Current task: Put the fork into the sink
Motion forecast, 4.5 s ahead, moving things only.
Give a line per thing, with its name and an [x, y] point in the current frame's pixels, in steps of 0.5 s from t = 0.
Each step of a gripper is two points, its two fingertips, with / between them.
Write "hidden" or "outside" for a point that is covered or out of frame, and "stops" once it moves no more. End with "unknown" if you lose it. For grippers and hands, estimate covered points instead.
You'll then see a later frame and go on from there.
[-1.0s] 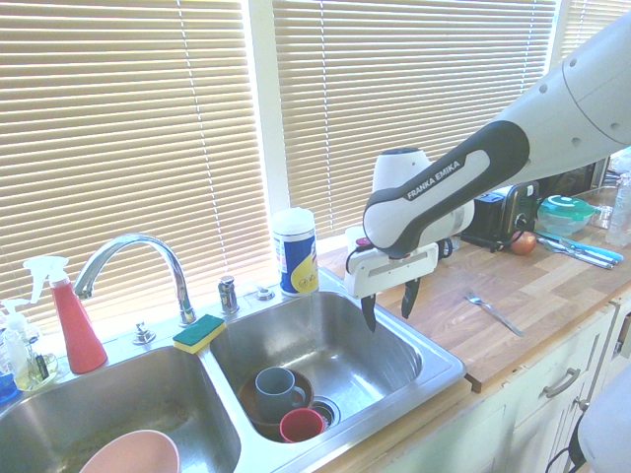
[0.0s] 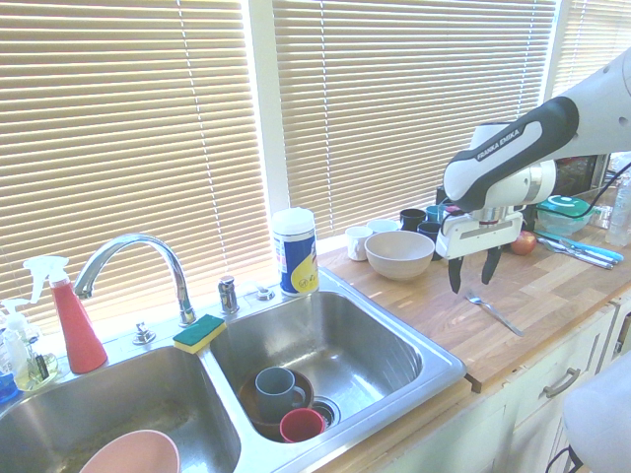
silver fork: [494, 313] [494, 313] [494, 313] [494, 313] [495, 313] [491, 296] [433, 266] [356, 326] [350, 375] [346, 393]
robot gripper: [456, 294]/[485, 285] [468, 307]/[496, 299] [476, 315]/[502, 307] [485, 316]/[499, 311] [491, 315]/[496, 313] [488, 299]/[492, 297] [430, 269]/[435, 267] [354, 328]/[359, 327] [348, 377]/[352, 375] [344, 396]/[348, 394]

